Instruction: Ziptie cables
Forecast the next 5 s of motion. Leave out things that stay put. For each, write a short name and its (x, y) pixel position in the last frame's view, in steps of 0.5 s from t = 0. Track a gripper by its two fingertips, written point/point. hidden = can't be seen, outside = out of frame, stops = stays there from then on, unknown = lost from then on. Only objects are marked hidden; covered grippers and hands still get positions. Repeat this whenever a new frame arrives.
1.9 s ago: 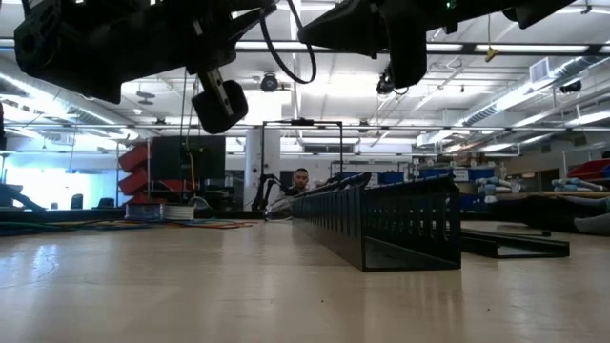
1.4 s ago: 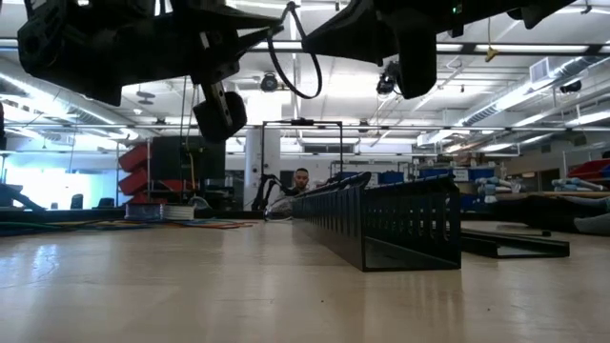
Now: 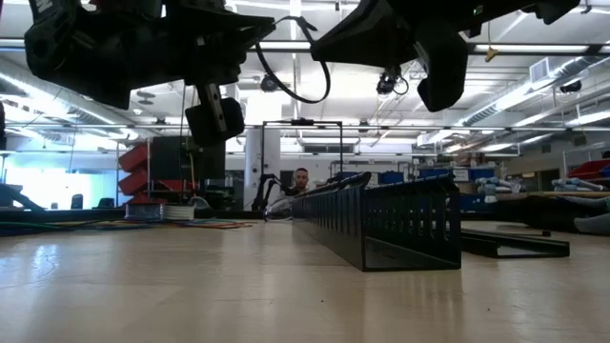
black zip tie: (295, 60) (300, 56) (305, 53) (309, 52) (312, 59) (315, 64) (316, 79) (316, 98) (308, 87) (293, 77) (291, 85)
robot's left gripper: (274, 25)/(274, 25) (277, 24)/(277, 24) outside (295, 12)/(295, 12) (298, 29)/(298, 29) (303, 33)/(303, 33) (312, 50)/(312, 50) (319, 69)/(319, 69) (302, 77)/(302, 77) (293, 88)/(293, 88) (291, 91)/(291, 91)
robot's right gripper: (311, 49)/(311, 49) (311, 49)/(311, 49) (315, 47)/(315, 47) (317, 50)/(317, 50) (323, 56)/(323, 56) (323, 55)/(321, 51) (327, 62)/(322, 49) (342, 69)/(342, 47) (360, 55)/(372, 38) (299, 20)/(306, 36) (296, 31)/(303, 46)

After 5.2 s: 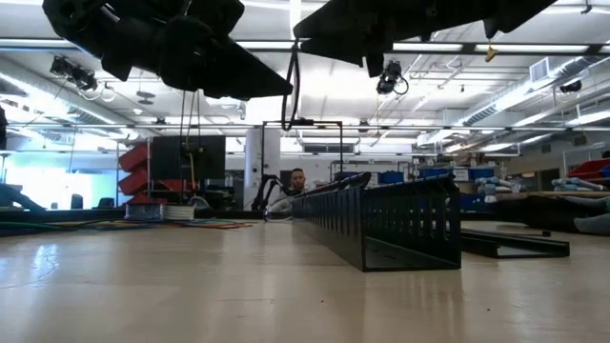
black zip tie: (291, 85) (292, 88) (296, 90) (300, 99) (301, 101) (300, 97) (299, 93) stops
robot's left gripper: (292, 88)/(292, 88) (292, 87)/(292, 87) (294, 80)/(291, 77) (298, 73)/(294, 64) (300, 66)/(298, 56) (301, 61)/(299, 49) (302, 49)/(301, 41) stops
robot's right gripper: (294, 32)/(300, 46) (296, 39)/(296, 40) (295, 40)/(295, 40) (297, 59)/(297, 59) (298, 60)/(298, 60) (296, 53)/(296, 54) (294, 45)/(294, 45) (294, 43)/(294, 43) (293, 38)/(293, 38) (292, 35)/(292, 36) (292, 33)/(292, 33)

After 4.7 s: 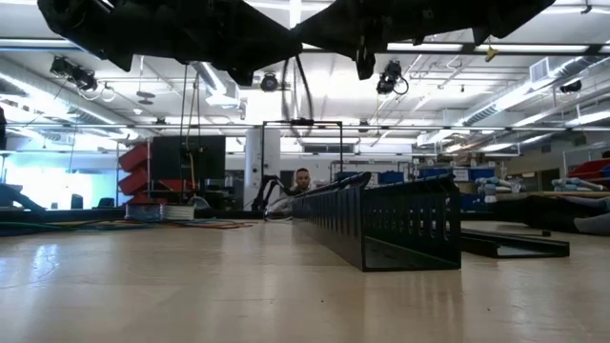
black zip tie: (297, 90) (297, 90) (299, 90) (301, 86) (301, 86) (300, 88) (298, 91) (285, 114) (278, 103) (263, 145) (256, 185)
robot's left gripper: (302, 48)/(301, 42) (302, 48)/(301, 43) (302, 45)/(301, 43) (302, 43)/(302, 40) (302, 44)/(301, 42) (301, 51)/(301, 49) (300, 58)/(299, 56) (295, 78)/(294, 76) (282, 77)/(282, 75) (260, 104)/(260, 101) (265, 105)/(267, 97)
robot's right gripper: (292, 32)/(292, 33) (292, 34)/(292, 34) (292, 32)/(292, 32) (291, 22)/(291, 22) (292, 21)/(292, 21) (293, 22)/(293, 22) (294, 21)/(294, 21) (295, 11)/(295, 11) (312, 62)/(312, 62) (343, 124)/(344, 124) (364, 170)/(367, 170)

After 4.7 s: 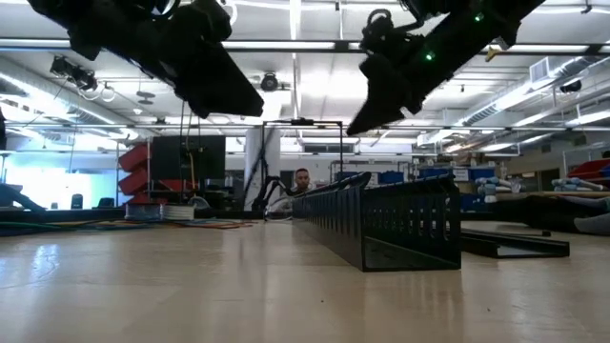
black zip tie: (257, 162) (255, 200) (254, 237) stops
black zip tie: hidden hidden hidden hidden (415, 171) (380, 89) (352, 93) (323, 98) (298, 94) (279, 77) (263, 69)
flat black duct cover: (477, 239) (477, 239) (477, 239) (462, 238) stops
robot's left gripper: (263, 110)/(264, 103) (264, 106)/(267, 99) (263, 109)/(264, 104) (263, 108)/(265, 103) (249, 96)/(252, 90) (244, 42)/(243, 25) (262, 10)/outside (266, 15)/(266, 2) (267, 9)/(267, 9) (267, 19)/(267, 19) outside
robot's right gripper: (348, 134)/(348, 134) (366, 185)/(371, 185) (367, 224)/(371, 223) (366, 218)/(367, 218) (382, 162)/(382, 162) (329, 48)/(329, 48) (268, 29)/(268, 29) (265, 30)/(265, 30) (267, 35)/(267, 35) (268, 34)/(271, 48) (279, 27)/(281, 47)

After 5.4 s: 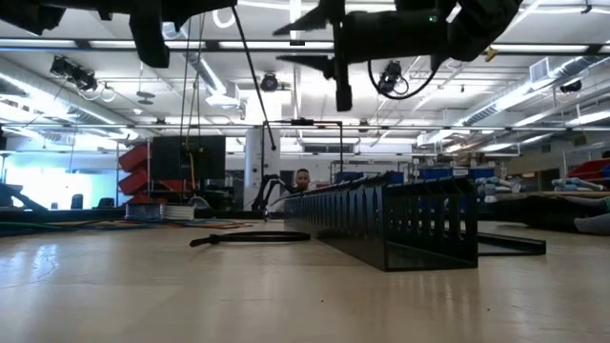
black zip tie: (252, 69) (266, 84) (272, 55) (271, 46) (274, 53) (277, 61) (280, 69) (272, 97) (279, 86) (291, 69) (295, 59)
robot's left gripper: outside (259, 13)/(259, 13) outside outside outside outside (282, 24)/(282, 24) (279, 75)/(279, 75) (291, 69)/(291, 69) (303, 52)/(303, 52) (302, 61)/(302, 61)
robot's right gripper: (274, 35)/(276, 56) (275, 54)/(279, 75) (278, 67)/(282, 86) (278, 62)/(282, 79) (279, 62)/(282, 80) (278, 59)/(282, 77) (278, 58)/(281, 76) (279, 70)/(283, 88) (278, 72)/(282, 89) (278, 66)/(281, 83) (279, 59)/(282, 75)

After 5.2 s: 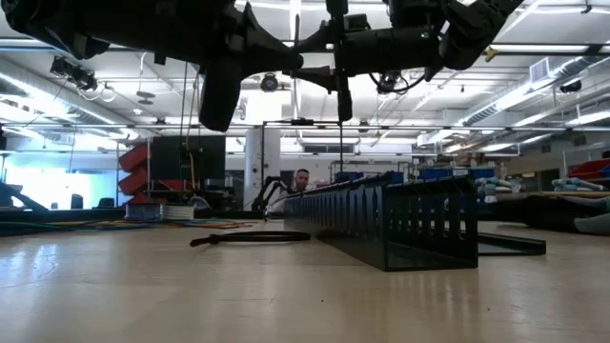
black zip tie: (295, 55) (295, 50) (295, 54) (295, 57) (293, 59) (281, 53) (279, 53) (280, 56) (282, 59) stops
robot's left gripper: (302, 61)/(302, 61) (302, 63)/(302, 63) (305, 69)/(305, 69) (308, 69)/(308, 69) (309, 45)/(309, 45) (277, 24)/(277, 24) outside (266, 18)/(266, 18) (276, 24)/(276, 24) stops
robot's right gripper: (280, 54)/(282, 70) (280, 47)/(282, 62) (280, 37)/(282, 51) (280, 38)/(282, 50) (280, 69)/(280, 69) (273, 52)/(273, 52) (273, 46)/(273, 46) stops

